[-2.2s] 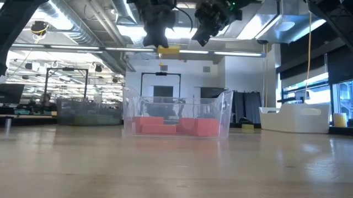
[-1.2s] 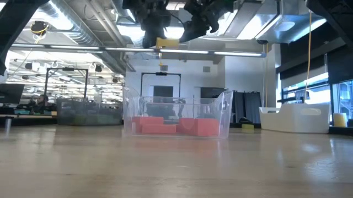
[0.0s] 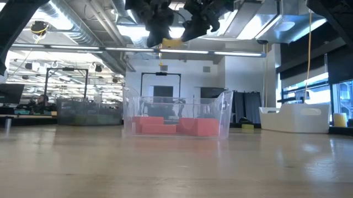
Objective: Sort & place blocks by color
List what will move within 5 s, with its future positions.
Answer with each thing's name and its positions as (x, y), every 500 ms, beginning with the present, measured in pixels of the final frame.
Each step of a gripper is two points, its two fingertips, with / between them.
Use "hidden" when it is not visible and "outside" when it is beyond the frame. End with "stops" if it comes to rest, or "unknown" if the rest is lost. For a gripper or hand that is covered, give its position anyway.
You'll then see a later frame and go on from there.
yellow block: (172, 43) (175, 40) (182, 52) (211, 64) (240, 80) (268, 97) (285, 108) hidden hidden hidden hidden
robot's left gripper: (170, 44)/(171, 40) (175, 41)/(176, 37) (172, 46)/(173, 42) (159, 57)/(161, 55) (158, 57)/(159, 56) (161, 56)/(162, 55) stops
robot's right gripper: (183, 41)/(179, 41) (183, 41)/(180, 41) (181, 44)/(180, 44) (203, 59)/(203, 59) (235, 68)/(235, 68) (272, 87)/(272, 87) (284, 106)/(285, 105) (271, 105)/(275, 105) (229, 96)/(237, 97) (233, 114)/(240, 114) (239, 114)/(246, 113)

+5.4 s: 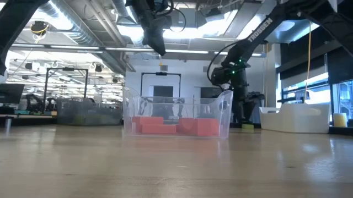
green block: (248, 127) (235, 126) (222, 125) (222, 125) (222, 125) (222, 125) (222, 125) (222, 125) (222, 125) (221, 125) (217, 117)
robot's right gripper: (240, 122)/(247, 121) (237, 127)/(243, 125) (218, 118)/(224, 119) (224, 120)/(230, 120) (219, 122)/(225, 123) (220, 122)/(223, 122) (218, 122)/(224, 122) (217, 122)/(224, 123) (219, 122)/(227, 122) (220, 129)/(228, 129) (216, 122)/(220, 124)

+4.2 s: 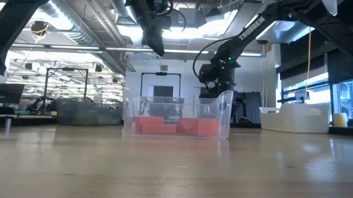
green block: (222, 125) (221, 125) (211, 103) (201, 69) (197, 55) (197, 54) (197, 55) (197, 55) (189, 59) (174, 64) (150, 64)
robot's left gripper: (162, 55)/(164, 54) (162, 55)/(164, 54) (164, 55)/(163, 54) (176, 48)/(174, 48) (187, 41)/(185, 42) (193, 46)/(191, 48) (194, 53)/(192, 55) (193, 53)/(192, 54) (189, 57)/(188, 58) (173, 60)/(172, 61) (152, 53)/(151, 53)
robot's right gripper: (219, 123)/(227, 123) (222, 130)/(227, 130) (213, 107)/(216, 109) (201, 60)/(202, 65) (201, 51)/(201, 58) (200, 49)/(200, 56) (200, 49)/(200, 56) (200, 49)/(200, 56) (200, 51)/(201, 59) (201, 52)/(202, 61) (207, 48)/(208, 56)

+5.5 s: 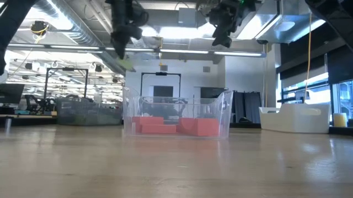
green block: (125, 64) (105, 83) (96, 97) hidden hidden hidden hidden hidden hidden hidden hidden
gray translucent bin: (90, 112) (90, 112) (90, 112) (90, 112) (90, 112) (89, 112) (86, 112) (82, 112) stops
robot's left gripper: (125, 59)/(125, 59) (106, 73)/(107, 72) (94, 95)/(95, 95) (93, 95)/(94, 95) (132, 91)/(133, 91) (131, 104)/(131, 104) (122, 110)/(122, 110) (127, 101)/(127, 101) (145, 50)/(145, 50) (137, 16)/(137, 16) outside
robot's right gripper: (213, 37)/(213, 45) (215, 36)/(214, 43) (215, 36)/(214, 43) (215, 35)/(214, 43) (219, 27)/(218, 35) (221, 23)/(220, 30) (221, 22)/(220, 30) (225, 15)/(223, 23) (232, 6)/(232, 12) outside outside

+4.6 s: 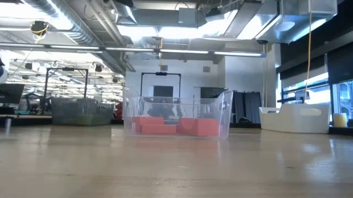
robot's left gripper: (134, 8)/(134, 8) outside outside outside (63, 2)/(63, 2) (83, 14)/(83, 14) (92, 39)/(92, 39) (94, 61)/(94, 61) (96, 68)/(96, 68) stops
robot's right gripper: outside outside outside outside outside (283, 12)/(283, 12) (275, 33)/(275, 33) (272, 47)/(272, 47) (271, 55)/(271, 55) (273, 57)/(273, 57) (274, 56)/(274, 56)

